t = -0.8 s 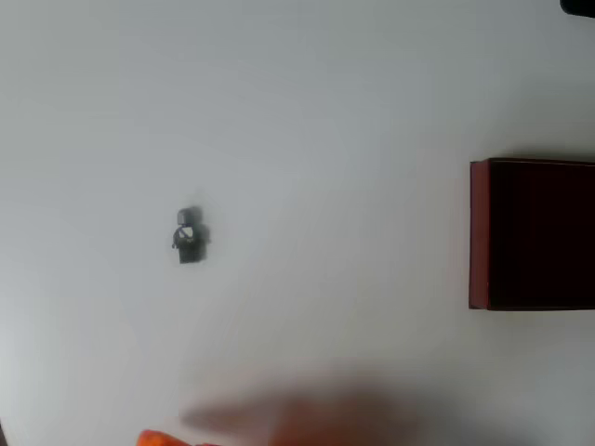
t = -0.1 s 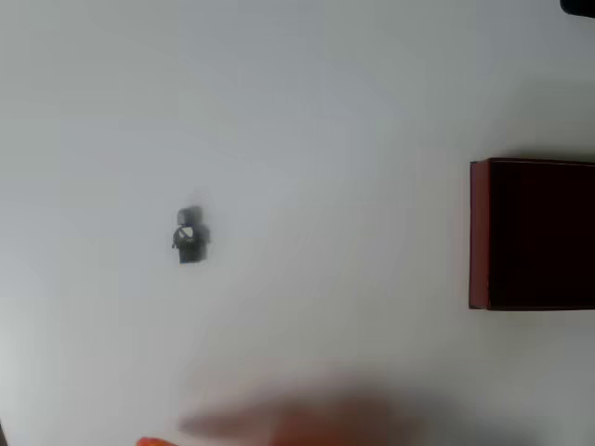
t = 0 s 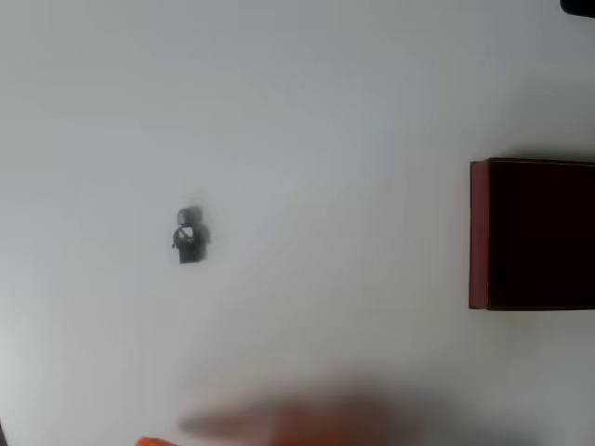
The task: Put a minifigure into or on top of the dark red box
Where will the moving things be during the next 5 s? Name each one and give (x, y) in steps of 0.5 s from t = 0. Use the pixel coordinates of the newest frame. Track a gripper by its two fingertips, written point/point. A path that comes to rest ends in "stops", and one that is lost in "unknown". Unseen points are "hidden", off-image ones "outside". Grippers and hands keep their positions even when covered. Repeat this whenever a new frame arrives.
gripper: (149, 444)/(149, 444) (149, 444)/(149, 444) (157, 424)/(156, 424) (164, 406)/(166, 400) (151, 375)/(180, 354) (151, 317)/(183, 303) (174, 298)/(209, 289) (162, 281)/(197, 274) (164, 266)/(200, 259) (161, 250)/(195, 243) (163, 250)/(173, 247)

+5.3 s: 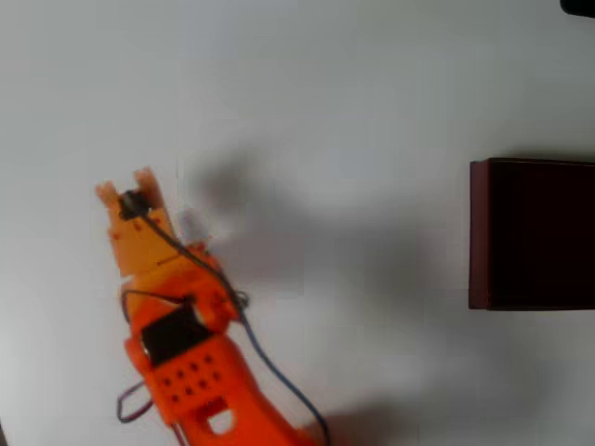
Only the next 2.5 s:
dark minifigure: hidden (427, 270) hidden hidden (544, 251) (543, 250)
gripper: (188, 260)/(197, 256) (436, 295)/(446, 291) (548, 261)/(558, 258) (525, 263)/(548, 251) (295, 316)/(295, 316) (170, 397)/(170, 397)

